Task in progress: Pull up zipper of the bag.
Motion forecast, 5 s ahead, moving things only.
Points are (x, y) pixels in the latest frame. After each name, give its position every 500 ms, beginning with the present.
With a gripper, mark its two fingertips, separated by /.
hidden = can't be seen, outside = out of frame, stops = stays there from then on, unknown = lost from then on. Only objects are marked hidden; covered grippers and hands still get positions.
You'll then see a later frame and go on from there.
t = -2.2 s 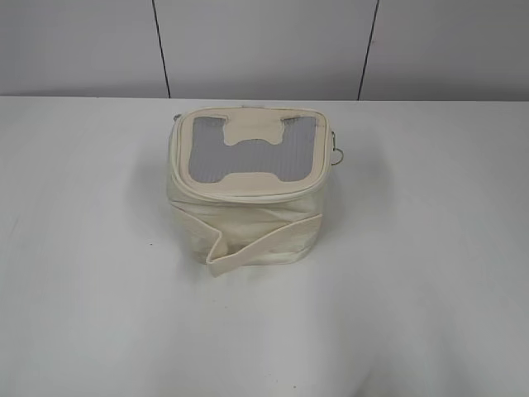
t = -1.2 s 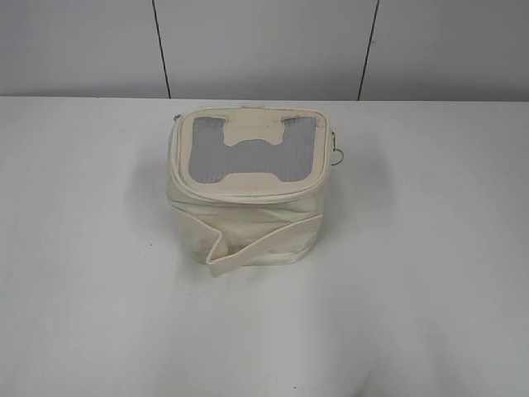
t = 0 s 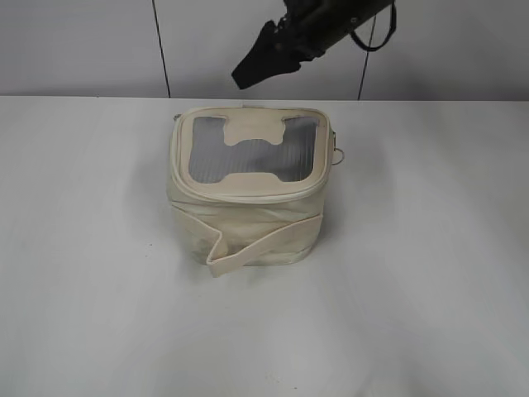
metal zipper pull with ring: (176, 119) (176, 119) (176, 119) (176, 119) (176, 119) (173, 125) (173, 126) (172, 127) (164, 131) (151, 151) (174, 200)
robot's left gripper: outside outside (47, 58)/(56, 52) (126, 143)/(137, 154) (162, 132)/(177, 152) (165, 134)/(177, 155) (173, 128)/(186, 147) (194, 142)/(194, 142) (168, 149)/(168, 149) (141, 161)/(141, 161) (164, 232)/(164, 232)
robot's right gripper: (238, 82)/(252, 74) (212, 110)/(225, 101) (218, 116)/(222, 112) (220, 116)/(221, 115) (220, 116)/(221, 115) (220, 116)/(221, 115) (220, 116)/(221, 116) (220, 117)/(222, 116) (220, 115)/(221, 115) (217, 114)/(219, 113) (213, 114)/(214, 113)

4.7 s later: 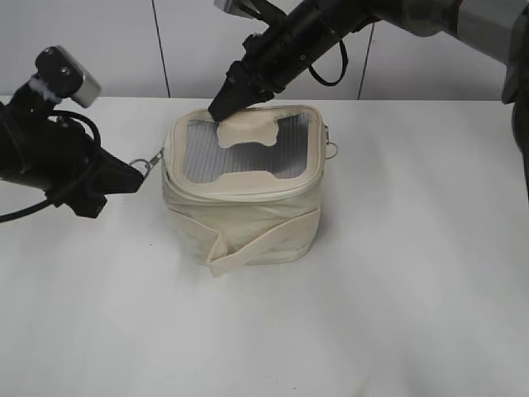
metal zipper pull with ring: (146, 165) (197, 225) (255, 219) (244, 225) (244, 223) (245, 221) (246, 221) (244, 223) stops
metal zipper pull with ring: (331, 146) (328, 144) (329, 141) (326, 138) (326, 139) (326, 142) (326, 146) (328, 150) (329, 154) stops
robot's left gripper: (139, 182)/(139, 182) (193, 251)/(193, 251) (264, 240)/(264, 241) (181, 186)/(199, 200) (234, 66)/(247, 72) (275, 105)/(284, 114) (275, 119)/(276, 120) (277, 122)/(278, 123) (284, 127)/(285, 129) stops
robot's right gripper: (216, 113)/(217, 113) (213, 114)/(215, 114) (215, 116)/(217, 116) (288, 61)/(305, 64) (369, 115)/(387, 116) (369, 126)/(393, 121) (353, 154)/(372, 142) (329, 164)/(345, 153) (315, 174)/(331, 161) (302, 162)/(317, 151) (308, 163)/(308, 163)

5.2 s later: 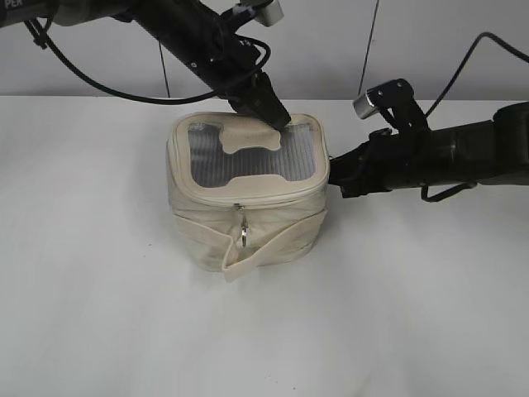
metal zipper pull with ring: (243, 226) (244, 224) (237, 219) (223, 219) stops
metal zipper pull with ring: (332, 160) (337, 182) (292, 212) (236, 219) (241, 223) stops
robot's left gripper: (284, 128)/(285, 129) (288, 125)/(289, 126) (293, 122)/(295, 123) (293, 123)/(296, 124) (250, 78)/(262, 79) (154, 52)/(170, 53) outside stops
robot's right gripper: (318, 172)/(318, 172) (354, 201)/(355, 201) (293, 242)/(293, 242) (208, 254)/(213, 251) (341, 260)/(380, 249) (497, 250)/outside outside stops

